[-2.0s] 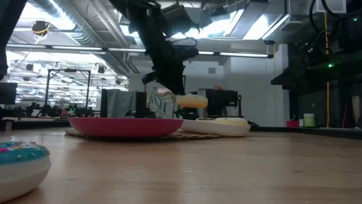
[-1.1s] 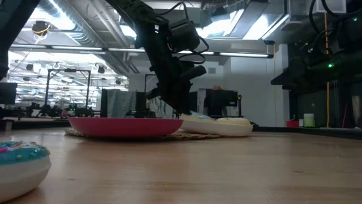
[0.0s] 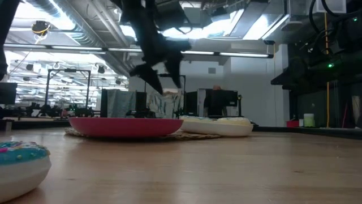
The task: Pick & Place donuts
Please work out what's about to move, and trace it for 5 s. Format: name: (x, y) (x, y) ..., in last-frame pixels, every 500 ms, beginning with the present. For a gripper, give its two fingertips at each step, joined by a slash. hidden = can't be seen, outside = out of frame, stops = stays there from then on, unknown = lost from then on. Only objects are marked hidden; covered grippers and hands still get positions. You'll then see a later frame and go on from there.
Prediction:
robot's left gripper: (163, 94)/(178, 88) (128, 66)/(144, 63) (100, 35)/(118, 26) (66, 20)/(88, 6) (44, 21)/(71, 8) (41, 18)/outside (36, 50)/(64, 2) outside/(37, 48) outside/(9, 92) outside/(0, 104) outside

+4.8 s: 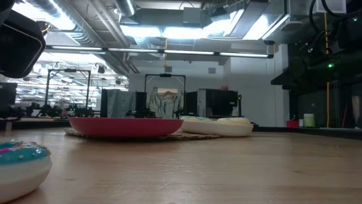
robot's left gripper: outside outside outside outside outside outside outside outside outside outside outside/(5, 123)

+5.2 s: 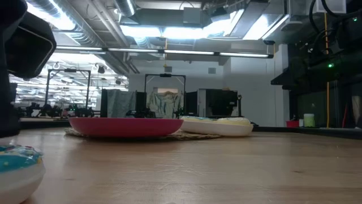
blue sprinkled donut: (8, 176) (14, 157) (20, 139) (63, 119) (115, 99) (134, 99) (132, 111) (130, 123) hidden hidden hidden
robot's left gripper: outside/(8, 136) outside outside (85, 93)/(85, 92) (127, 82)/(128, 81) (125, 100)/(125, 100) (128, 117)/(128, 117) (128, 122)/(132, 120) (124, 121)/(141, 116) (112, 104)/(130, 97) (56, 86)/(73, 81)

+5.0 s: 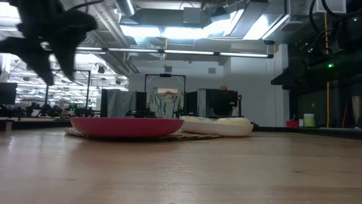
robot's left gripper: (56, 86)/(73, 81) (1, 82)/(14, 80) outside outside outside outside outside outside outside outside outside

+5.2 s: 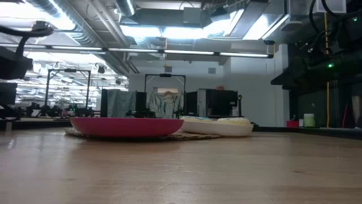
pink iced donut: hidden hidden (36, 81) (87, 81) (105, 105) (103, 118) (102, 123) hidden hidden hidden hidden
robot's left gripper: outside outside (38, 78)/(37, 78) (88, 77)/(88, 77) (106, 106)/(106, 106) (104, 116)/(104, 116) (103, 122)/(103, 123) (102, 125)/(102, 125) (102, 125)/(102, 125) (100, 126)/(99, 126) (97, 126)/(97, 126)

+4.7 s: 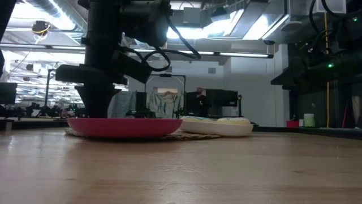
red plate: (124, 127) (121, 128) (121, 128) (118, 128) stops
robot's left gripper: (99, 126)/(99, 126) (95, 127)/(95, 127) (95, 127)/(95, 127) (95, 127)/(95, 127) (85, 121)/(81, 122) (78, 119)/(68, 120) (122, 90)/(116, 87) (172, 40)/(173, 30) outside outside outside

